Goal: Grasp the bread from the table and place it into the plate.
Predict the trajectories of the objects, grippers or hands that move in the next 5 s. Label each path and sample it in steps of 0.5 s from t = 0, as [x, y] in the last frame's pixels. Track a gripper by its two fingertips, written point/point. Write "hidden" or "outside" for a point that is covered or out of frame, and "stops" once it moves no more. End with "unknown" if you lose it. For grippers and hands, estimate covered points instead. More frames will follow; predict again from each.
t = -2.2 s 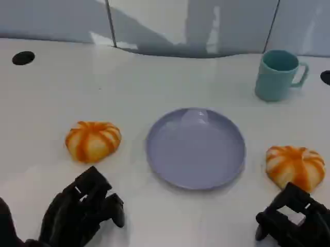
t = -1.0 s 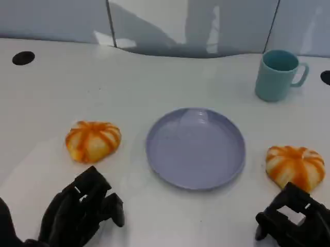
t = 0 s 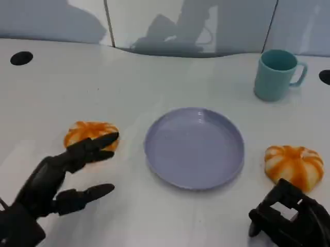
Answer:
orange striped bread bun: [93, 142] [93, 142] [93, 142] [93, 142] [93, 142] [93, 142] [92, 142] [91, 142] [91, 143] [91, 145] [114, 114]
left gripper: [114, 187]/[119, 134] [103, 180]/[117, 113] [99, 167]/[118, 108] [95, 160]/[114, 117] [93, 156]/[110, 125] [93, 156]/[108, 128] [93, 156]/[104, 134] [94, 155]/[103, 135] [94, 155]/[103, 135] [94, 161]/[106, 137] [118, 132]/[128, 108]

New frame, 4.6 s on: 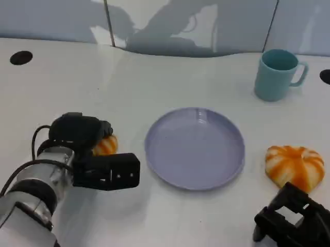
orange striped bread bun: [91, 146] [119, 106] [152, 91] [173, 93] [191, 120] [194, 125] [201, 151] [200, 162] stops
left gripper: [94, 162]/[107, 138] [124, 125]/[133, 101] [155, 112]/[165, 89] [174, 114]/[186, 92] [187, 138]/[205, 120] [189, 143]/[208, 125] [192, 157]/[222, 130] [189, 152]/[224, 114] [190, 125]/[201, 73] [179, 121]/[192, 74] [137, 165]/[125, 128]
right gripper: [256, 241]/[266, 211] [251, 239]/[260, 209] [249, 237]/[258, 208] [248, 237]/[257, 207] [248, 240]/[257, 210] [248, 241]/[257, 210] [246, 244]/[256, 213] [246, 242]/[255, 211] [247, 240]/[257, 209] [246, 240]/[256, 209] [249, 238]/[258, 208]

